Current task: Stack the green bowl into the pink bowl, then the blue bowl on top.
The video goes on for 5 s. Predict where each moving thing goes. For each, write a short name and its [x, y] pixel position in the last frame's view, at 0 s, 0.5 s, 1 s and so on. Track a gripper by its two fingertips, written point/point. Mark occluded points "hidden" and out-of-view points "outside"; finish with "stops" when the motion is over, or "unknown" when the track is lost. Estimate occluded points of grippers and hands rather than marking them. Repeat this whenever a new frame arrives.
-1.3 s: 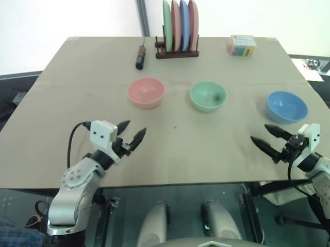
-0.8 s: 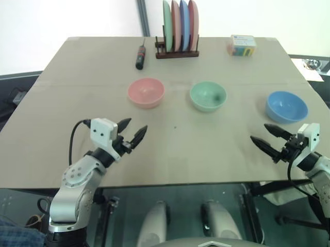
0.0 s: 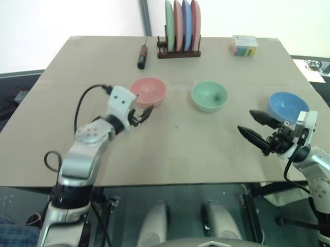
pink bowl: [146, 93] [149, 93] [153, 93] [179, 108] [188, 122] stops
green bowl: [208, 96] [208, 96] [208, 96] [208, 96] [208, 96] [208, 96] [208, 96] [207, 96] [196, 98] [185, 99] [187, 115]
left gripper: [138, 96]/[154, 105] [150, 96]/[161, 103] [162, 100]/[167, 104] [187, 121]/[189, 127] [196, 124]/[199, 146] [158, 104]/[170, 120] [132, 97]/[152, 110] [121, 103]/[144, 115] [126, 105]/[147, 119] [132, 107]/[151, 123] [143, 107]/[158, 127]
right gripper: [250, 111]/[238, 126] [247, 109]/[235, 125] [249, 106]/[236, 123] [250, 106]/[236, 122] [251, 109]/[237, 125] [236, 102]/[226, 120] [220, 100]/[214, 119] [207, 103]/[205, 116] [200, 107]/[195, 119] [192, 110]/[185, 122] [191, 104]/[189, 128]

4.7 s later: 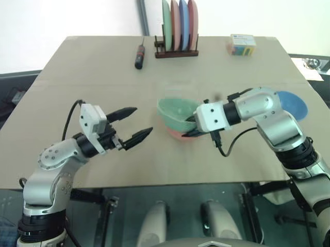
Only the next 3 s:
pink bowl: [185, 123] [189, 120] [198, 125] [193, 126] [189, 125] [187, 125] [187, 126]
green bowl: [180, 114] [191, 116] [204, 129] [197, 130] [192, 125] [188, 123] [188, 123]
blue bowl: [287, 107] [287, 107] [287, 107] [286, 103] [275, 103] [225, 112] [188, 120]
left gripper: [137, 108]/[153, 128] [147, 105]/[161, 127] [166, 103]/[176, 128] [168, 101]/[178, 125] [166, 100]/[176, 124] [152, 107]/[164, 129] [141, 112]/[154, 132]
right gripper: [185, 120]/[181, 136] [194, 93]/[194, 122] [271, 86]/[251, 101] [273, 98]/[262, 107] [265, 106]/[259, 113] [221, 111]/[217, 126] [186, 111]/[184, 138]

